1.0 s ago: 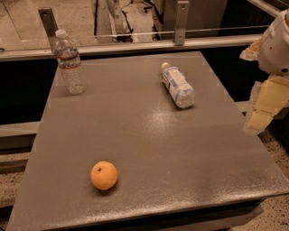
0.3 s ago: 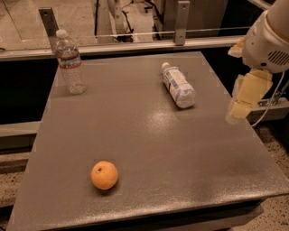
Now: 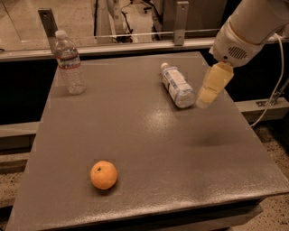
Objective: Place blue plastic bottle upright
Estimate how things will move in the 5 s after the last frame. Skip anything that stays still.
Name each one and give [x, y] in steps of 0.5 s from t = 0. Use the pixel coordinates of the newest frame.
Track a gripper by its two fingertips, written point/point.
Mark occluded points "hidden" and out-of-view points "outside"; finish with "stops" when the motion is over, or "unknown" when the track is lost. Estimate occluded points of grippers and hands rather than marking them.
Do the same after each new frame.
plastic bottle with blue and white label: [178, 86] [178, 86] [178, 86] [178, 86] [178, 86] [179, 85] [180, 84] [178, 71] [176, 58] [174, 56] [172, 54]
robot gripper with yellow fingers: [201, 105]/[211, 51] [177, 94]/[199, 50] [161, 81]/[191, 51] [153, 80]/[193, 57] [152, 85]/[192, 64] [155, 87]/[188, 70] [161, 83]/[183, 70] [158, 69]/[176, 55] [154, 55]/[169, 41] [154, 53]/[167, 37] [154, 51]/[165, 32]

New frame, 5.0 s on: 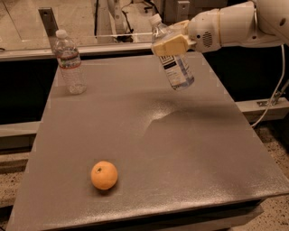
plastic bottle with blue and white label: [172, 54] [170, 58] [169, 62] [170, 66] [174, 69] [175, 72] [175, 74] [175, 77] [179, 79] [180, 79] [182, 79]
robot gripper with yellow fingers: [154, 51]/[165, 32] [155, 57]/[164, 36] [157, 62]/[166, 40] [160, 66]/[170, 44] [165, 69]/[175, 46] [167, 72]/[176, 50] [167, 74]/[176, 51] [169, 83]/[173, 51] [177, 100]/[171, 43] [187, 101]/[179, 42] [197, 102]/[188, 40]

